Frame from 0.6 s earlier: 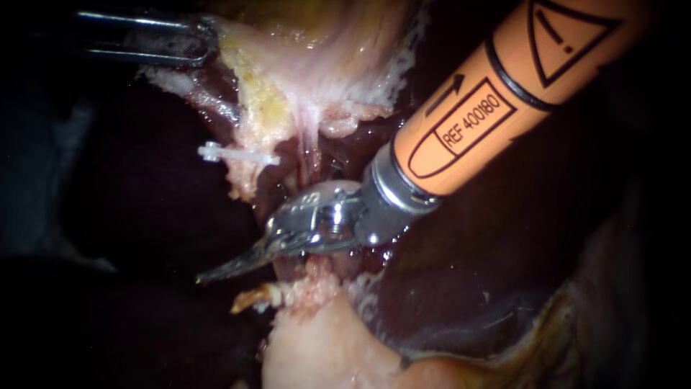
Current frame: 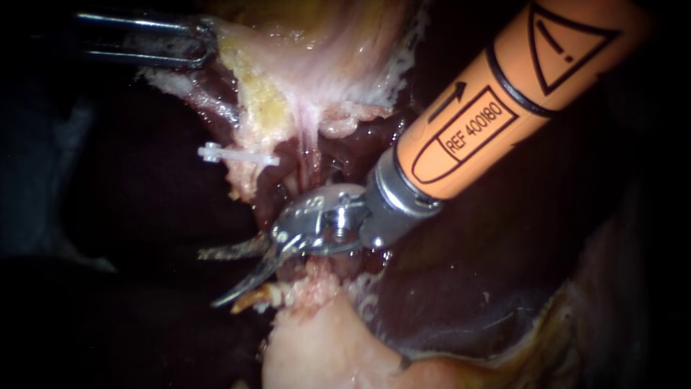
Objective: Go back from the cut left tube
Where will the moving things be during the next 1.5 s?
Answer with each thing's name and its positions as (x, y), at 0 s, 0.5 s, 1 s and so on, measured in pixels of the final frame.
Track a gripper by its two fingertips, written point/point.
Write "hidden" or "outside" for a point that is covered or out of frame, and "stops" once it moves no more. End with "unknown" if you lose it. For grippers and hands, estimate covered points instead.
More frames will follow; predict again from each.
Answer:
right gripper (curved scissors): (199, 255)/(213, 305) (241, 248)/(252, 304) (355, 209)/(361, 277) (430, 199)/(436, 267)

